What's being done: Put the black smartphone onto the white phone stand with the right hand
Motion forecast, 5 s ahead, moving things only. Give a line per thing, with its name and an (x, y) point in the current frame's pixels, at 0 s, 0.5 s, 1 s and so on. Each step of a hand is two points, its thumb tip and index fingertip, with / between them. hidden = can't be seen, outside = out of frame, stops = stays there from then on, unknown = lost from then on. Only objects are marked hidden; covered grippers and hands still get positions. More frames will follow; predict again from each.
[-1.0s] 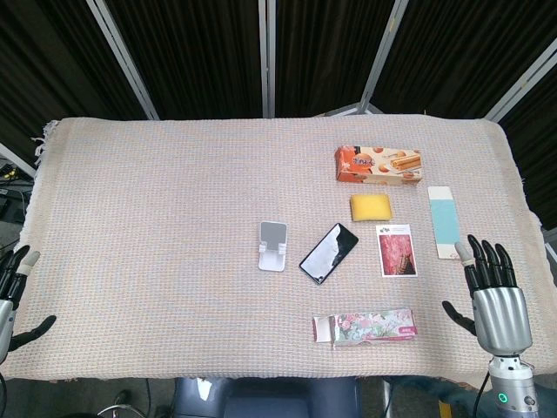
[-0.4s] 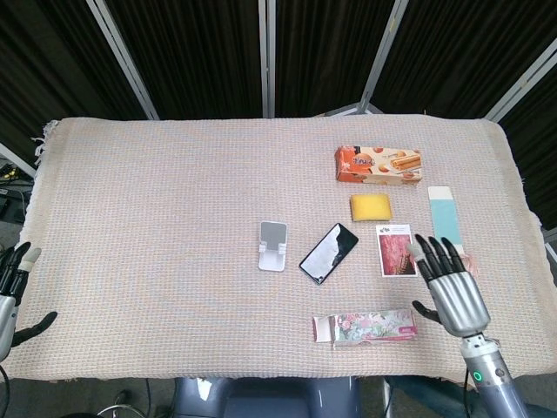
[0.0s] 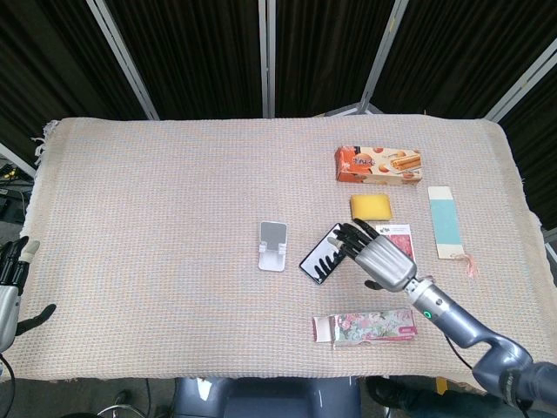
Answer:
black smartphone: (329, 253) (329, 253) (329, 253) (329, 253) (330, 254) (332, 247) (315, 231) (278, 219) (270, 219) (273, 223) (274, 225)
right robot hand: (366, 283)/(329, 239) (335, 278)/(297, 248) (336, 267)/(299, 246) (338, 261)/(306, 243) (339, 261)/(312, 246) (343, 254)/(315, 243) (328, 239)/(297, 233) (295, 222)/(262, 219) (288, 218)/(253, 215) (292, 222)/(258, 217) (292, 224)/(258, 219)

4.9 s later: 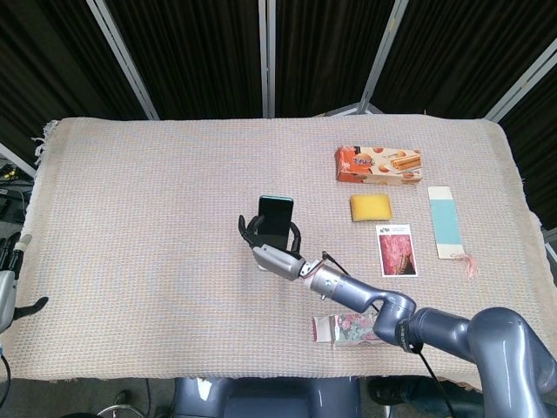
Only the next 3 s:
left robot hand: (47, 299)/(30, 236) (47, 299)/(30, 236) (47, 299)/(30, 236) (48, 299)/(31, 236) (51, 300)/(35, 237) (58, 305)/(44, 241) (63, 307)/(50, 244)
right robot hand: (292, 224)/(258, 219) (294, 225)/(260, 219) (293, 226)/(260, 219) (291, 228)/(255, 220) (301, 224)/(264, 222) (351, 217)/(319, 217) (421, 275)/(416, 219)

